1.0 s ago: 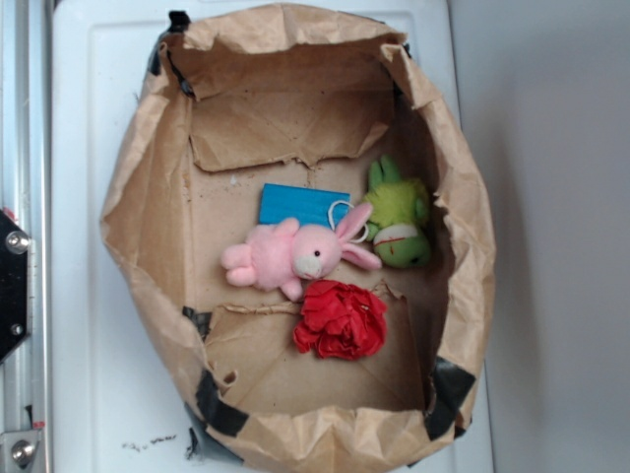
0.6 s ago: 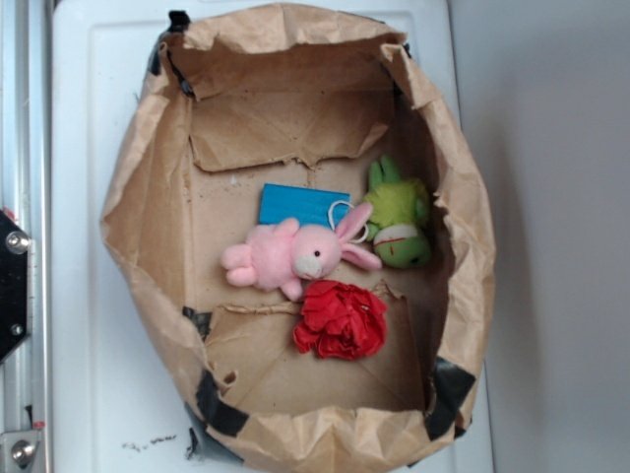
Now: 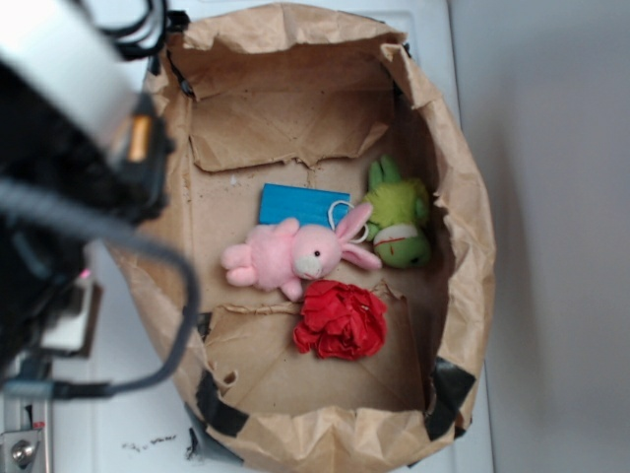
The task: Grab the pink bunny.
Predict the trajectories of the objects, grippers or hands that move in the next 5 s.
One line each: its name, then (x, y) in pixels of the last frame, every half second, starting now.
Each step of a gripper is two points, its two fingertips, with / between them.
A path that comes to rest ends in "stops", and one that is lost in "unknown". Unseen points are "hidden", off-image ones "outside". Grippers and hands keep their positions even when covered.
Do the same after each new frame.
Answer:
pink plush bunny: (294, 254) (294, 254) (294, 254) (294, 254) (294, 254) (294, 254) (294, 254) (309, 258) (309, 259) (310, 258) (297, 247)
black robot gripper: (87, 305)/(110, 123) (147, 288)/(166, 121) (208, 270)/(221, 118) (256, 263)/(265, 124) (258, 296)/(262, 164) (246, 308)/(254, 179) (255, 317)/(266, 187) (288, 322)/(297, 201) (289, 317)/(294, 206) (292, 290)/(299, 223) (278, 277)/(285, 217)

